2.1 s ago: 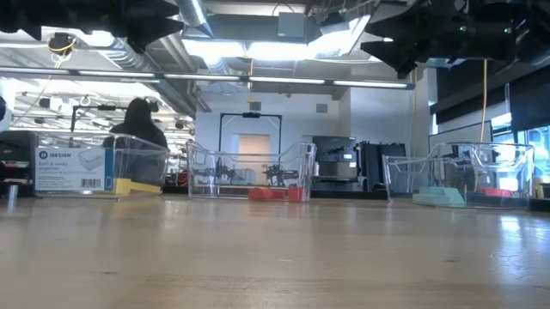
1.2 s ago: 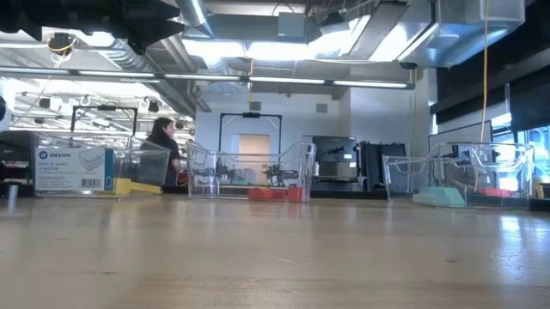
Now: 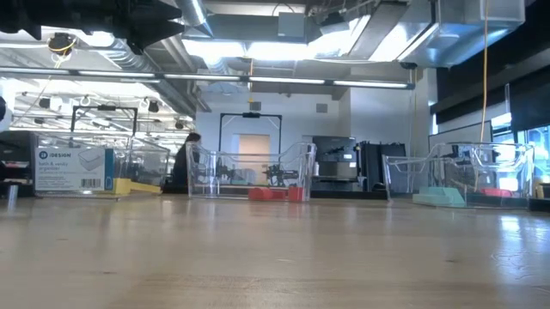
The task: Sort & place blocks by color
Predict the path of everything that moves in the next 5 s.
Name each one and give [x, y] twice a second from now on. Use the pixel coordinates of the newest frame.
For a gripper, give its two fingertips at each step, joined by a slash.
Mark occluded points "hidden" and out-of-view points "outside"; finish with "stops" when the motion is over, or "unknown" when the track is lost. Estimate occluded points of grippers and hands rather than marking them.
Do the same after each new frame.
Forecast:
yellow rectangular block: hidden hidden [272, 75] [265, 43] [265, 28] [262, 26] [261, 30] [260, 34] [243, 45] [193, 26] hidden
robot's left gripper: [184, 27]/[182, 14] [184, 27]/[182, 14] [184, 28]/[182, 15] [190, 39]/[189, 26] [224, 36]/[220, 21] [245, 43]/[242, 28] [270, 49]/[268, 34] [269, 50]/[269, 42] [257, 62]/[257, 54] [196, 40]/[194, 32] [191, 41]/[191, 34]
robot's right gripper: outside outside [321, 119]/[315, 121] [263, 30]/[262, 38] [263, 19]/[262, 28] [263, 16]/[262, 25] [259, 20]/[259, 29] [259, 19]/[258, 29] [265, 12]/[265, 35] [333, 10]/[331, 30] outside/[340, 22]

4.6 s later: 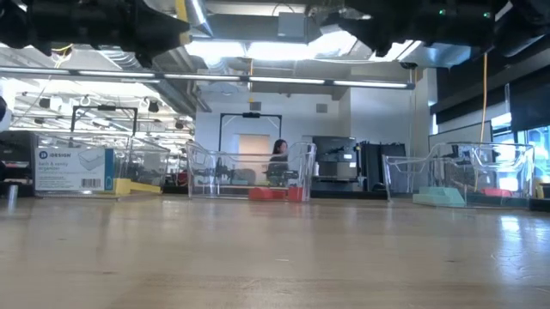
yellow rectangular block: [182, 21] hidden hidden hidden [132, 182] stops
robot's left gripper: [192, 37]/[190, 29] [188, 60]/[190, 54] [110, 148]/[119, 149] [110, 164]/[122, 166] [123, 150]/[139, 152] [202, 43]/[202, 29] [192, 15]/outside [191, 13]/outside [173, 22]/[169, 10] [145, 41]/[145, 41] [131, 38]/[131, 38]

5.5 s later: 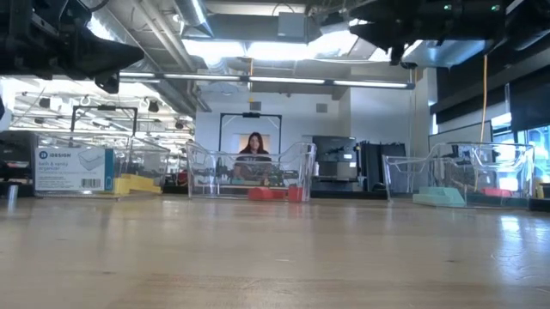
robot's right gripper: [348, 13]/[347, 30] [392, 29]/[392, 29] [416, 58]/[416, 58] [422, 86]/[422, 86] [420, 104]/[420, 104] [421, 104]/[420, 104] [421, 103]/[420, 104] [427, 83]/[427, 83] stops

